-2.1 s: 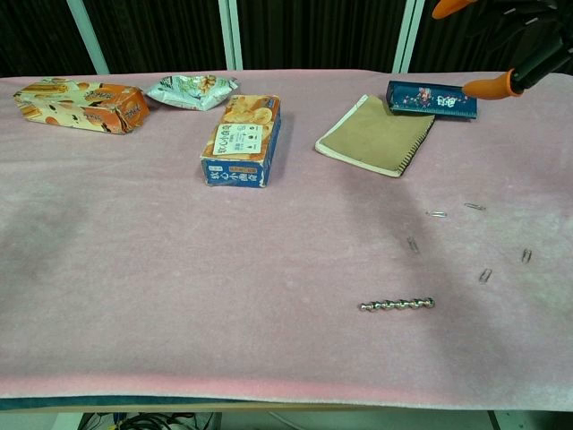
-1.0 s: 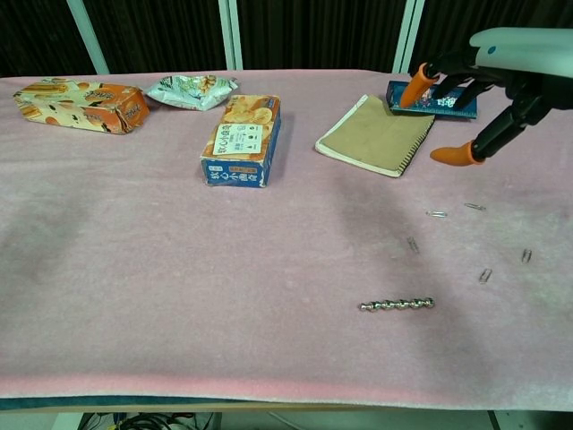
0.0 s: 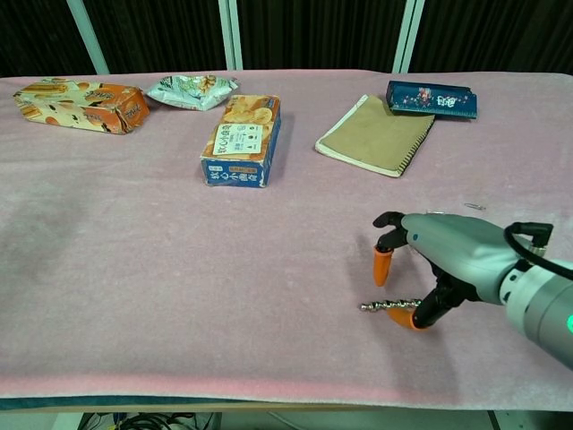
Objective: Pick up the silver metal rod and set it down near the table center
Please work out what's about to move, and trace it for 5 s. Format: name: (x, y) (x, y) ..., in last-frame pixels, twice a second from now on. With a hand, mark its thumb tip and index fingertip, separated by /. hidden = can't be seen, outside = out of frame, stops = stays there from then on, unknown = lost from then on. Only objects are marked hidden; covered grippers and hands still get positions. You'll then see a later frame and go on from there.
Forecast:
silver beaded metal rod: (397, 305) (397, 305) (397, 305) (398, 305) (402, 305) (404, 304) (404, 305) (405, 309) (405, 305) (404, 285) (403, 235)
robot hand with orange fingertips: (387, 310)/(380, 285) (372, 316)/(370, 296) (362, 314)/(362, 300) (360, 313)/(361, 302) (364, 315)/(365, 304) (370, 314)/(370, 303) (369, 314)/(369, 304) (369, 315)/(371, 305) (369, 311)/(371, 301) (367, 288)/(369, 278) (367, 230)/(370, 221)

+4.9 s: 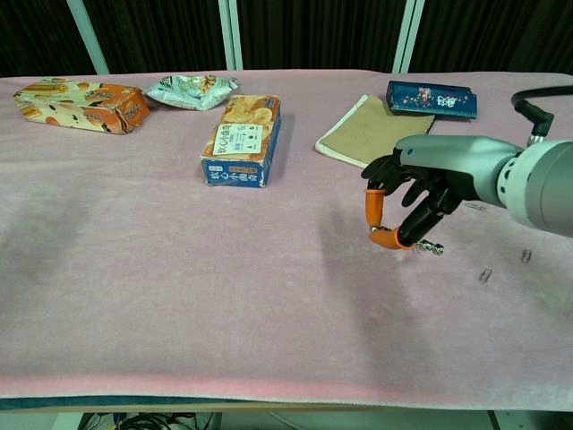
silver beaded metal rod: (407, 239) (383, 220) (372, 214) (374, 212) (383, 218) (389, 222) (420, 219) (471, 224) (474, 234) (460, 250) (459, 250)
silver paper clip: (413, 245) (413, 245) (413, 245) (413, 245) (413, 245) (413, 246) (443, 245) (494, 252) (495, 263) (478, 278) (477, 279)
robot hand with orange fingertips: (371, 235)/(374, 226) (350, 210)/(354, 202) (342, 203)/(346, 196) (346, 200)/(350, 194) (356, 204)/(360, 198) (364, 208)/(367, 202) (394, 205)/(397, 198) (444, 210)/(448, 202) (451, 219)/(454, 211) (436, 234)/(441, 226) (436, 234)/(441, 226)

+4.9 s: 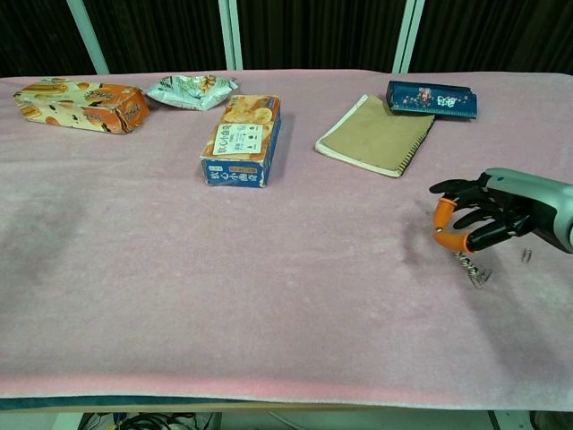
silver beaded metal rod: (457, 252) (467, 243) (507, 204) (521, 214) (508, 230) (505, 223) (466, 193) (412, 178) (411, 178) (416, 186) (427, 183)
silver paper clip: (475, 280) (484, 272) (524, 235) (537, 245) (523, 261) (520, 253) (482, 224) (429, 208) (428, 207) (434, 216) (442, 213)
silver paper clip: (485, 276) (487, 271) (525, 235) (539, 244) (525, 260) (522, 252) (483, 223) (432, 208) (430, 207) (436, 215) (445, 212)
silver paper clip: (526, 255) (526, 255) (526, 255) (526, 255) (528, 255) (528, 246) (489, 216) (437, 200) (436, 200) (441, 210) (450, 207)
robot hand with orange fingertips: (434, 236)/(439, 228) (445, 226)/(449, 219) (486, 187)/(490, 180) (501, 196)/(505, 189) (487, 213)/(492, 206) (486, 204)/(490, 198) (446, 176)/(450, 169) (392, 162)/(397, 155) (392, 162)/(397, 156) (398, 172)/(403, 165) (410, 168)/(414, 162)

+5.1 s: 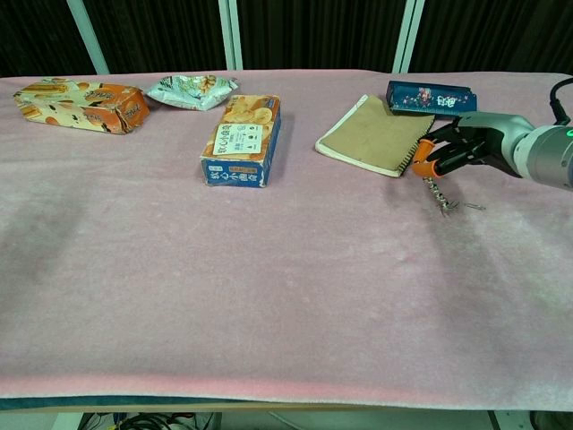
silver beaded metal rod: (429, 182) (457, 170) (460, 176) (458, 179) (456, 178) (449, 180) (424, 191) (373, 219) (346, 238) (340, 247) (340, 247)
silver paper clip: (444, 211) (470, 199) (473, 205) (471, 207) (469, 207) (462, 210) (439, 220) (394, 246) (370, 259) stops
silver paper clip: (447, 211) (472, 199) (476, 205) (473, 206) (471, 206) (465, 209) (442, 219) (397, 245) (373, 257) stops
silver paper clip: (452, 206) (478, 194) (482, 201) (480, 204) (477, 203) (470, 205) (447, 213) (400, 236) (378, 248) (376, 243) (376, 243)
silver paper clip: (448, 208) (474, 195) (477, 202) (475, 204) (473, 204) (466, 206) (441, 216) (394, 240) (371, 253) stops
silver paper clip: (475, 206) (475, 206) (475, 206) (475, 206) (472, 205) (464, 208) (441, 217) (394, 242) (371, 253) stops
robot hand with orange fingertips: (413, 167)/(416, 160) (439, 155)/(444, 148) (445, 161)/(448, 155) (443, 163)/(446, 157) (440, 161)/(444, 155) (432, 164)/(436, 158) (406, 175)/(410, 168) (351, 206)/(355, 199) (319, 229)/(322, 222) (313, 240)/(301, 219) (324, 230)/(307, 162)

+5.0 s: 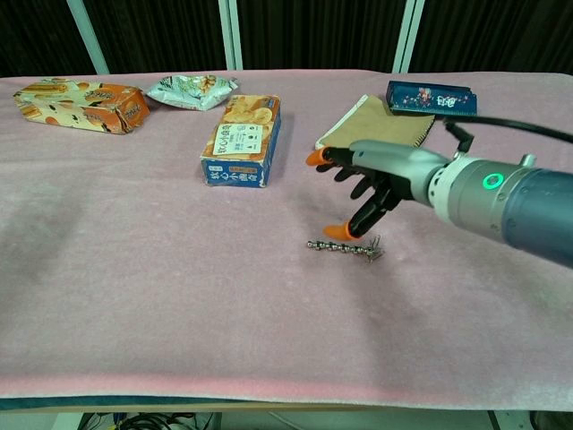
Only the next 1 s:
robot hand with orange fingertips: (324, 230)/(307, 162) (504, 112)/(475, 29) outside

